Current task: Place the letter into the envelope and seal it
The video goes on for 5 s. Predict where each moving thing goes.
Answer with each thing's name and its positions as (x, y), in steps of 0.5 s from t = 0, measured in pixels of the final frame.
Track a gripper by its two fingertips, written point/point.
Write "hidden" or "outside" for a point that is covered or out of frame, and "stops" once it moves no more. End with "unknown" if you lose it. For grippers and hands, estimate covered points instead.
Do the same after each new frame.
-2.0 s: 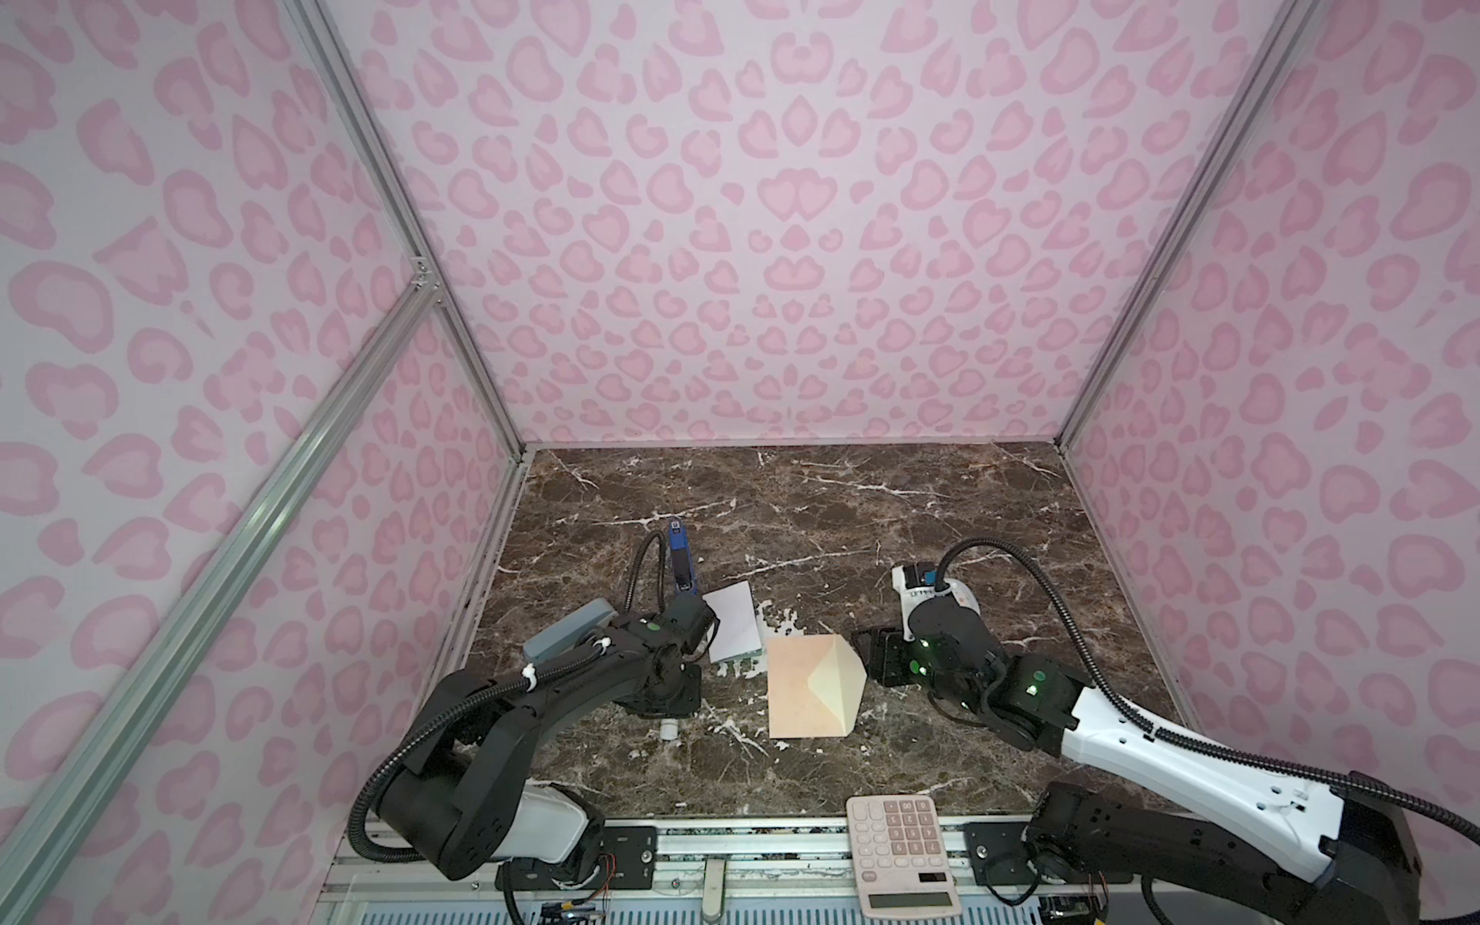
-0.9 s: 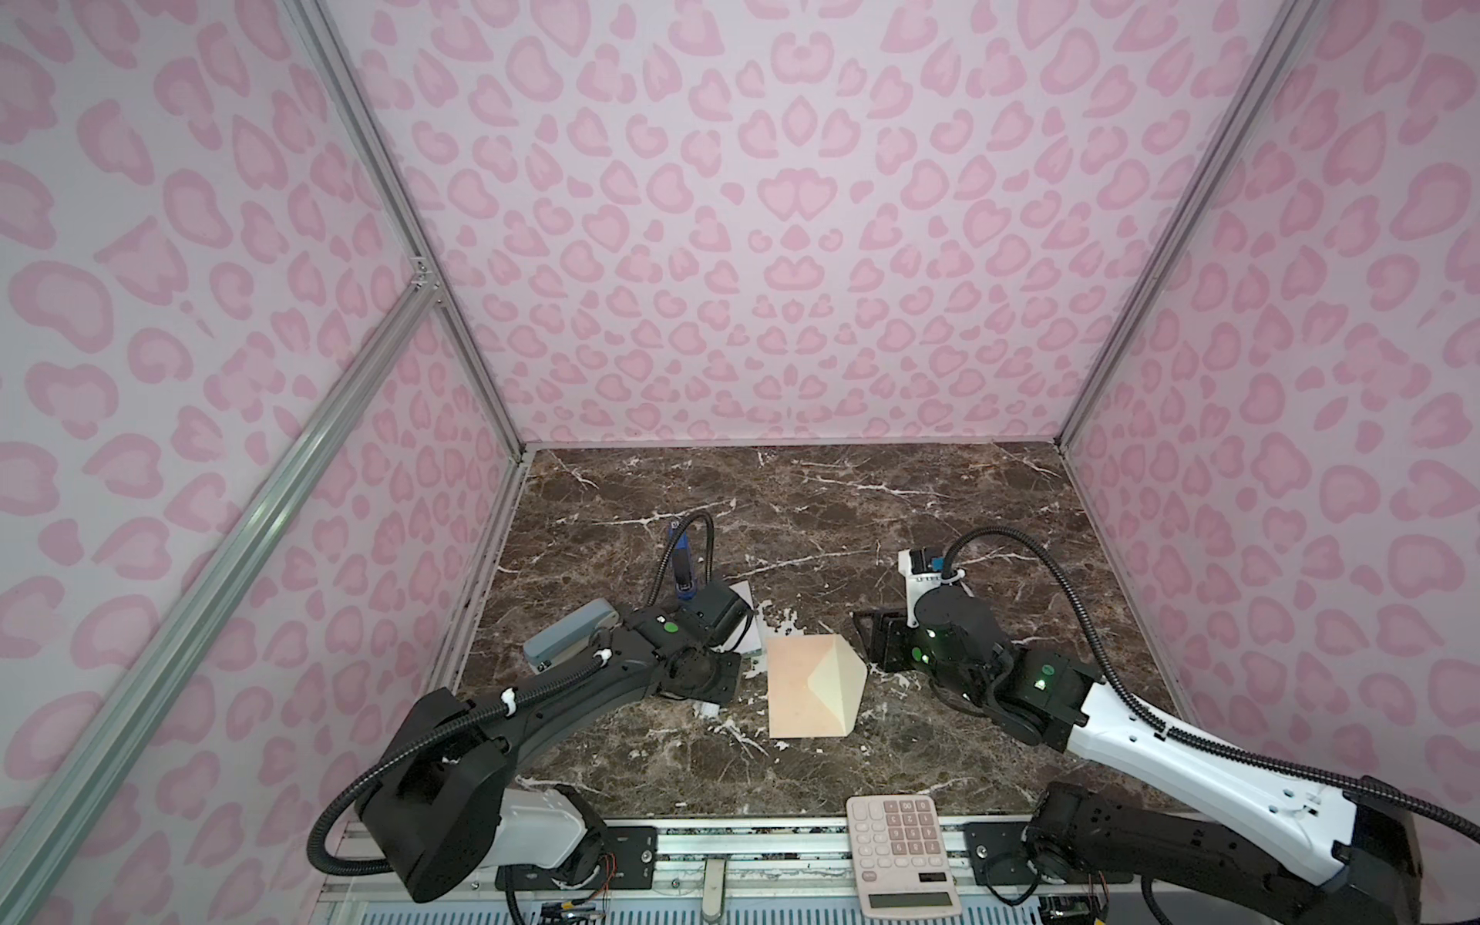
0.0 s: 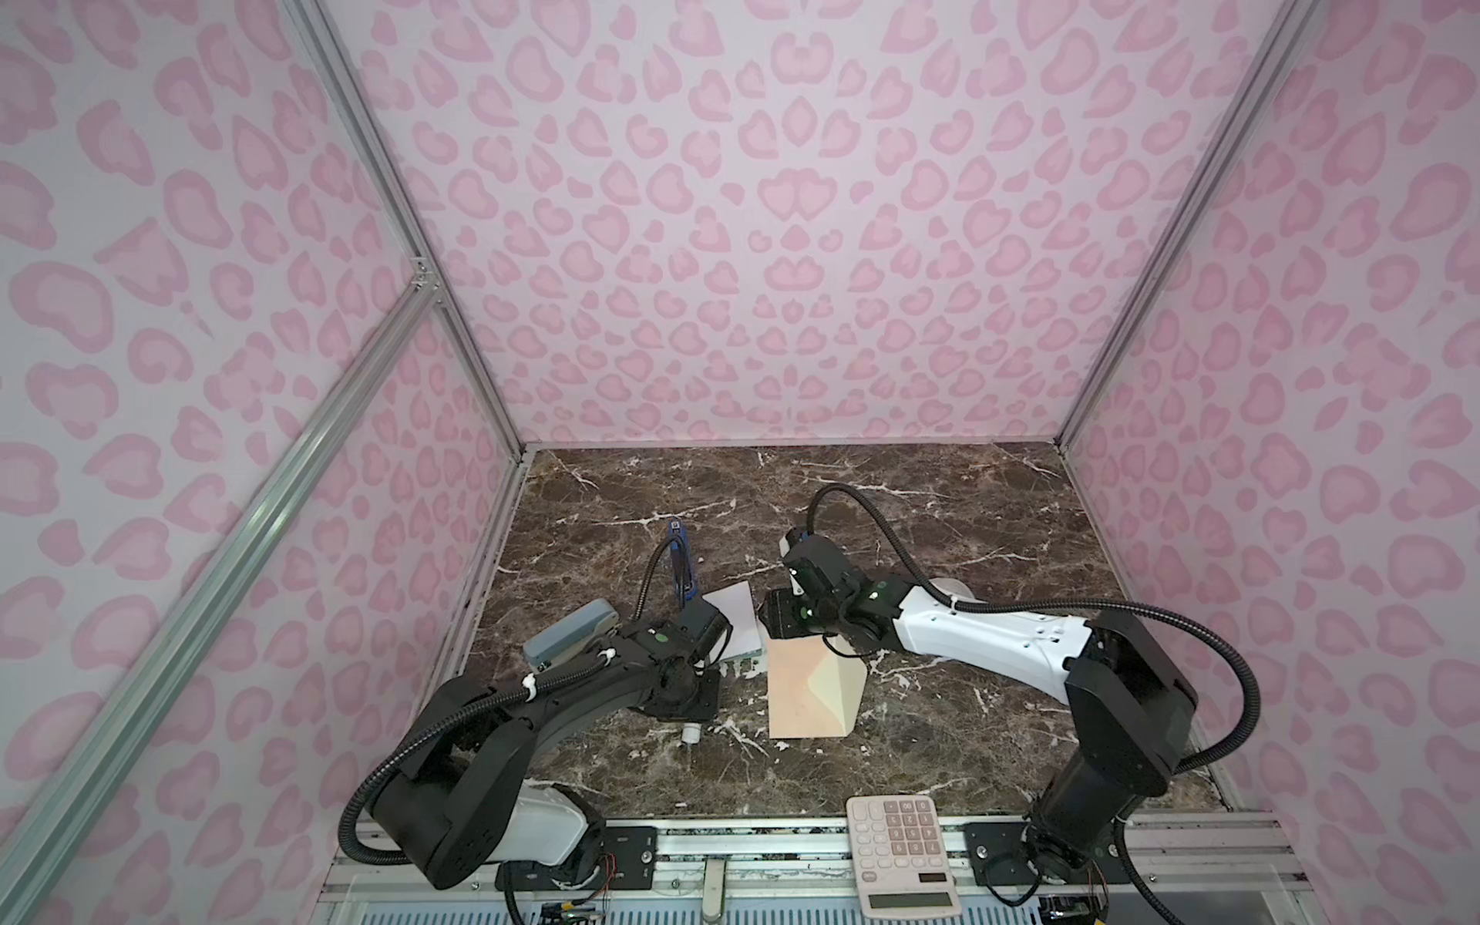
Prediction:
white letter: (731, 622) (731, 622) (730, 621) (735, 608) (755, 574) (778, 557) (786, 555) (785, 555) (789, 555) (797, 557) (814, 564)
robot's left gripper: (694, 709)/(714, 708) (688, 704)/(722, 702) (683, 687)/(722, 685) (682, 675)/(721, 672) (671, 633)/(708, 626) (721, 583)/(748, 575) (751, 559)/(768, 553) (768, 554)/(777, 552) (778, 552)/(778, 552) (786, 553)/(786, 553) (800, 559)/(800, 559)
robot's right gripper: (761, 613)/(792, 609) (746, 620)/(776, 617) (741, 626)/(760, 626) (746, 619)/(747, 619) (759, 580)/(760, 580) (799, 555)/(800, 555) (805, 559)/(805, 559) (809, 563)/(810, 563) (809, 565)/(825, 570) (818, 585)/(836, 589) (792, 584)/(797, 584)

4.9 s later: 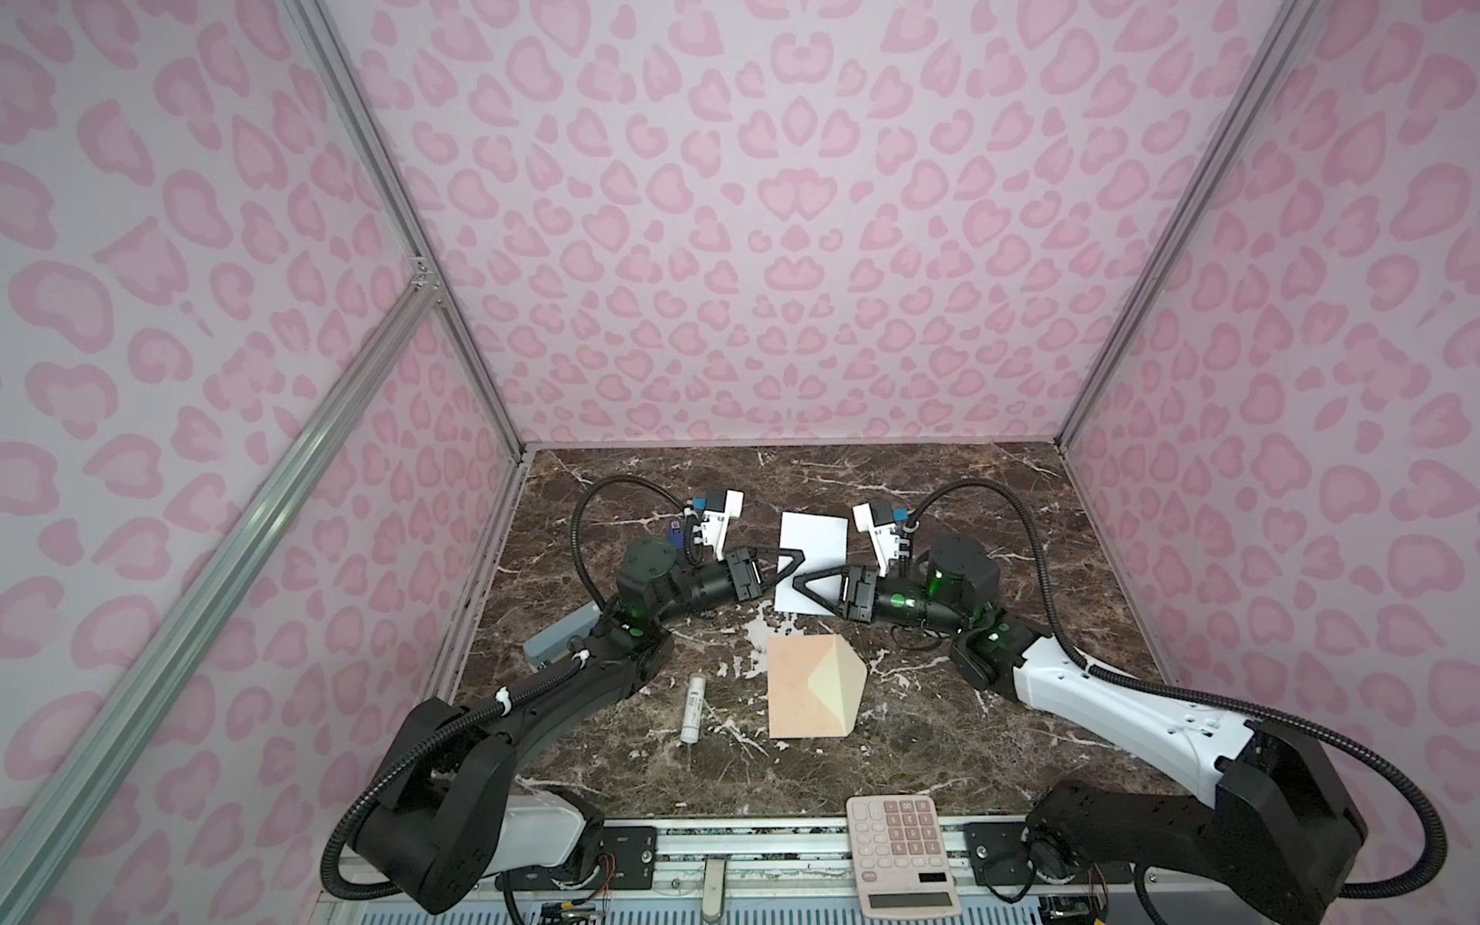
white letter: (812, 564) (825, 564) (838, 587) (853, 645) (863, 661) (865, 671) (867, 680) stops
robot's left gripper: (799, 559)/(799, 559) (798, 560)/(800, 560) (756, 563)/(778, 562) (760, 643)/(783, 643) (777, 668)/(797, 668) stops
robot's right gripper: (794, 582)/(801, 582) (802, 580)/(802, 580) (835, 602)/(836, 602) (845, 667)/(847, 667) (854, 689)/(855, 689) (857, 699)/(859, 699) stops

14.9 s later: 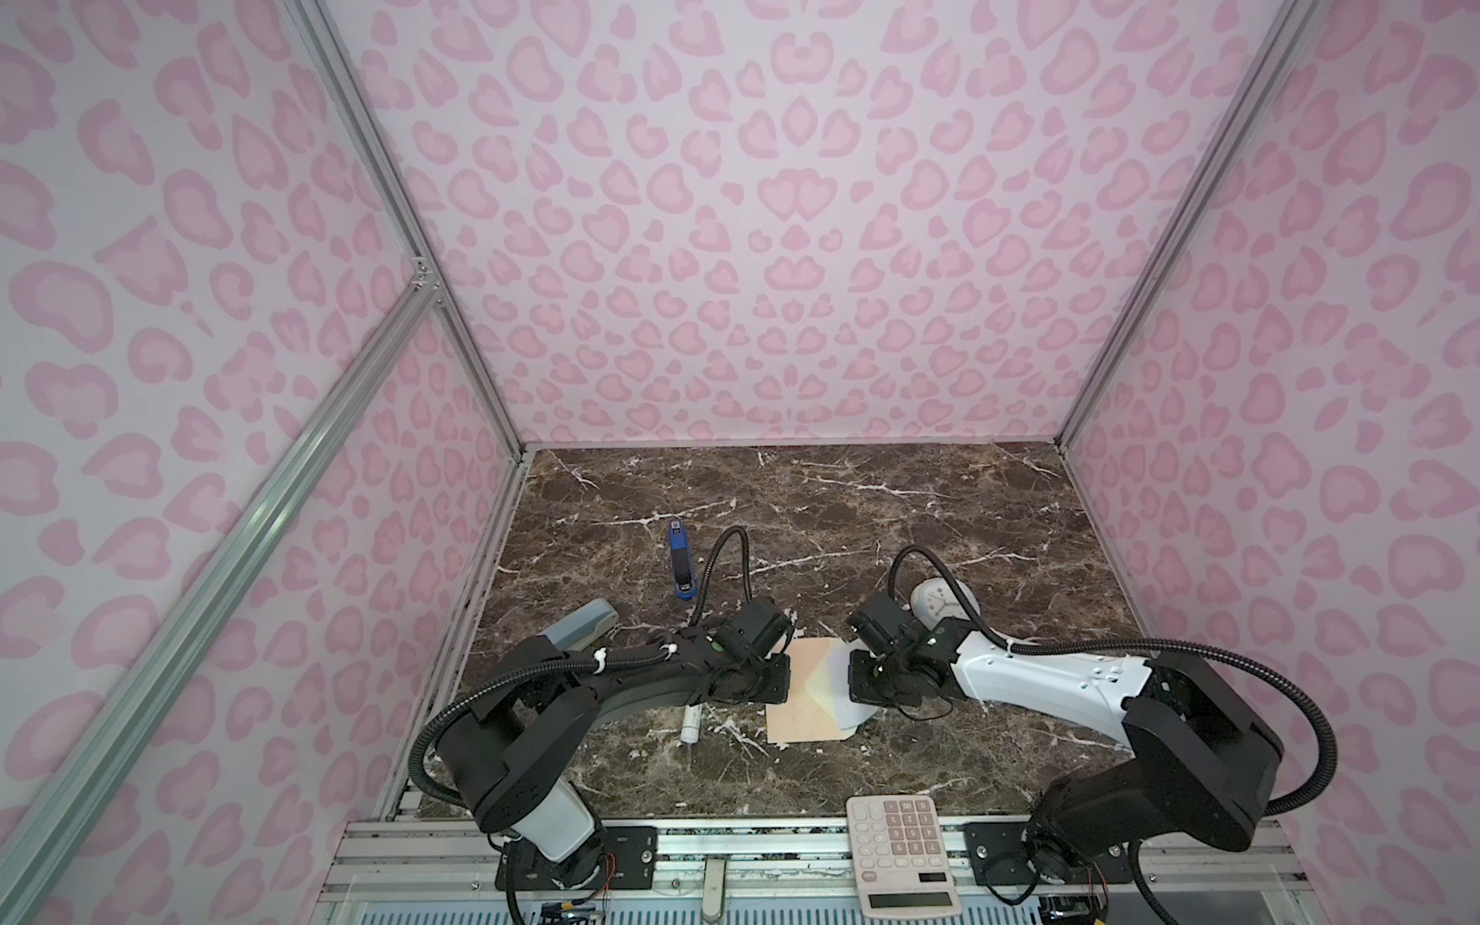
white letter: (856, 684) (851, 684) (852, 684) (853, 684) (860, 687) (856, 684) (852, 687) (854, 681) (860, 664) (866, 643) (872, 622)
robot's left gripper: (775, 684)/(789, 685) (775, 685)/(789, 686) (780, 683)/(794, 683) (781, 682)/(795, 683) (780, 683)/(794, 684) (781, 684)/(795, 685) (779, 688)/(793, 689) (779, 689)/(794, 691) (787, 669)/(814, 671) (810, 641)/(841, 645) (838, 614)/(859, 614)
robot's right gripper: (856, 689)/(862, 690) (853, 685)/(855, 686) (863, 690)/(865, 691) (861, 691)/(863, 691) (871, 691)/(872, 691) (866, 686)/(867, 687) (861, 690)/(863, 690) (858, 692)/(859, 692) (861, 659)/(862, 660) (880, 640)/(881, 640) (868, 628)/(868, 629)

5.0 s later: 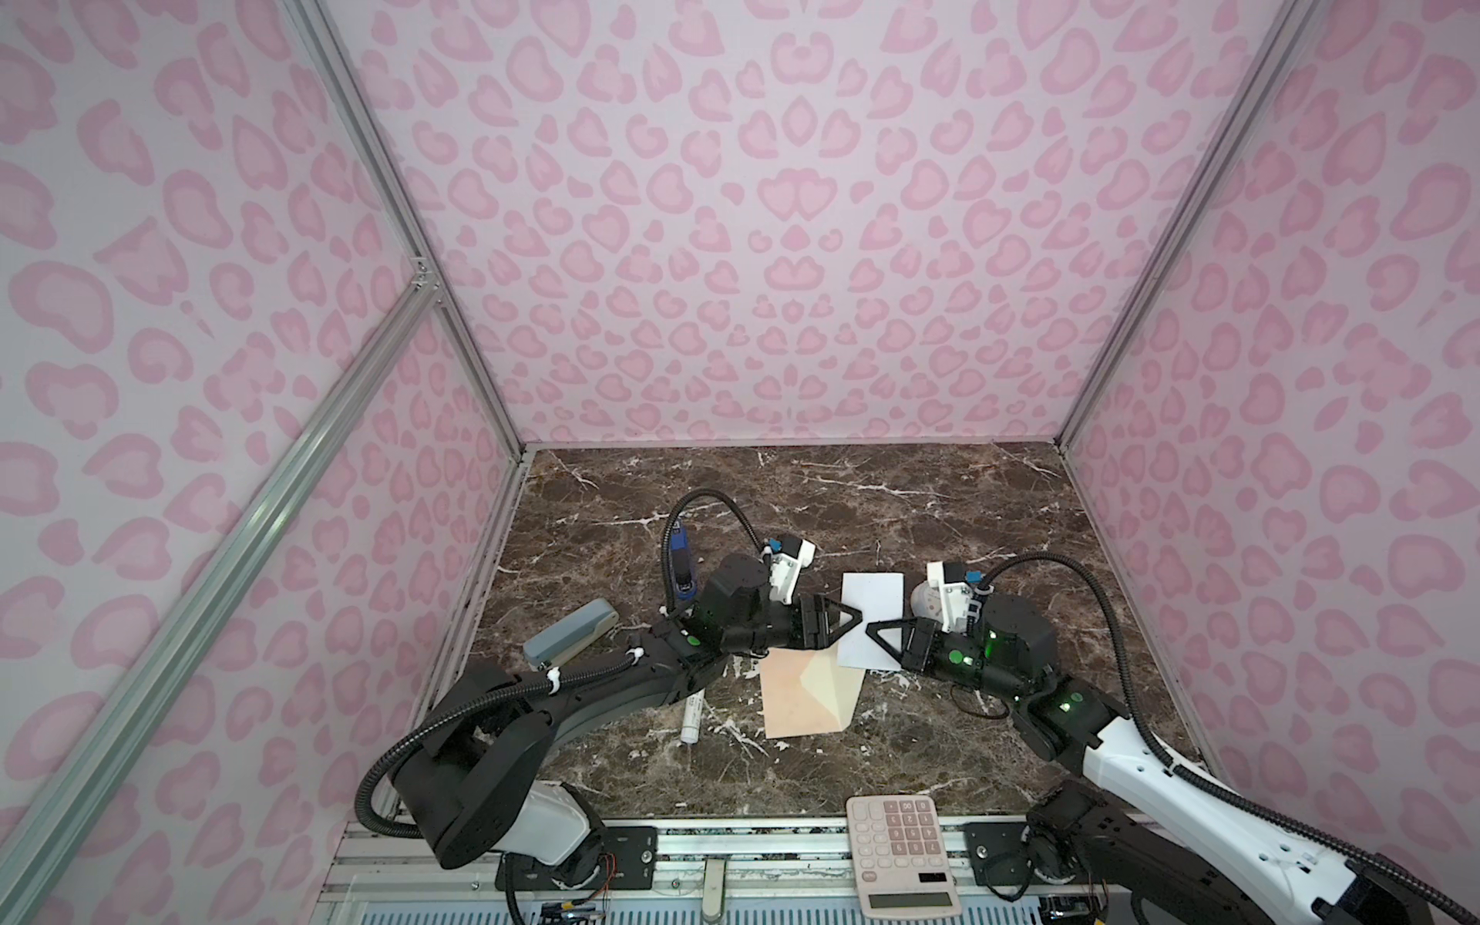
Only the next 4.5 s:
white letter: (872, 622) (867, 622) (862, 622) (856, 626) (856, 648) (858, 665) (866, 672) (873, 675) stops
robot's left gripper: (838, 614)/(859, 614) (852, 609)/(852, 609) (850, 612)/(852, 612) (840, 610)/(853, 610) (782, 632)/(806, 631) (774, 682)/(796, 682) (787, 679)/(805, 679) stops
robot's right gripper: (868, 628)/(868, 629) (852, 627)/(858, 630) (840, 624)/(844, 626) (837, 628)/(838, 628) (849, 644)/(850, 645) (847, 678)/(848, 678) (854, 678)/(854, 678) (865, 683)/(866, 683) stops

